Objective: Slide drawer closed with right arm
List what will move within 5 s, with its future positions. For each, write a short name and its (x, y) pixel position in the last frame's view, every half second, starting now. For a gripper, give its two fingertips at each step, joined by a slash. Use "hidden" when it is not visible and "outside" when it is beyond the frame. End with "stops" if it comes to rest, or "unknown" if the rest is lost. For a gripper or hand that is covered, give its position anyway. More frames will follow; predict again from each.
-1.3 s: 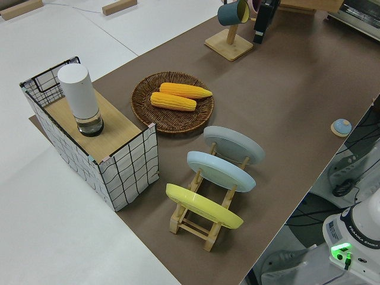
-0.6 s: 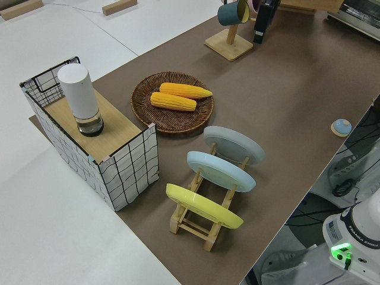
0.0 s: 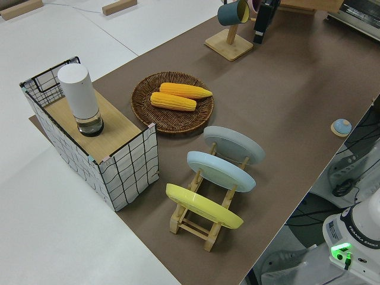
right gripper: outside outside outside outside (328, 6)/(330, 5) (320, 10)/(322, 7) (314, 11)/(315, 8) (310, 5)/(311, 3) outside outside outside

